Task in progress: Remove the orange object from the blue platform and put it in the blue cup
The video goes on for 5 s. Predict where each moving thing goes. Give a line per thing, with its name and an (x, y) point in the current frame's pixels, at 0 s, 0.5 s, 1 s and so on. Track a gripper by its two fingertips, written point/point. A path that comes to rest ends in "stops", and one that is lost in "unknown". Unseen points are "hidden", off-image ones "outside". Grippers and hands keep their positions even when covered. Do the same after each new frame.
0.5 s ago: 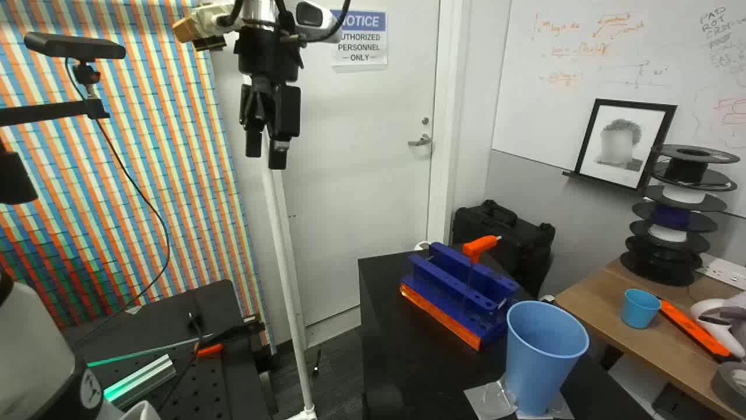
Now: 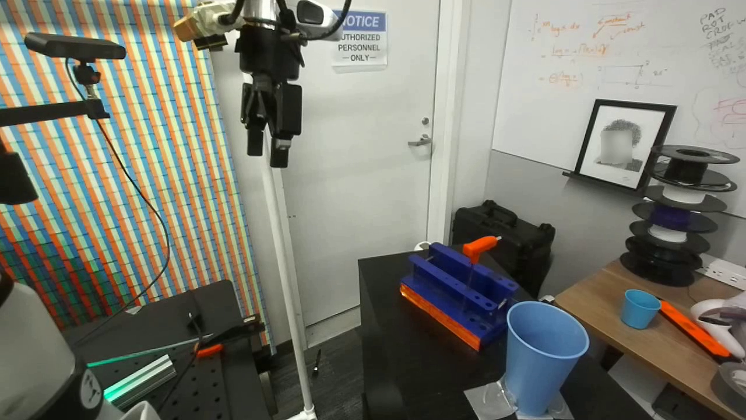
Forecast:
orange T-handle hex key: (477, 259) (477, 259) (477, 259) (477, 259) (477, 259) (477, 259) (476, 260) (475, 254) (475, 211) (500, 178) (532, 205)
gripper: (280, 167)/(257, 157) (368, 144)/(335, 140) (447, 164)/(408, 149) (461, 225)/(424, 199) (490, 250)/(452, 220) (498, 258)/(464, 232) (482, 265)/(471, 255) (486, 254)/(478, 247) (481, 206)/(472, 200) (523, 147)/(509, 144) (545, 203)/(530, 197)

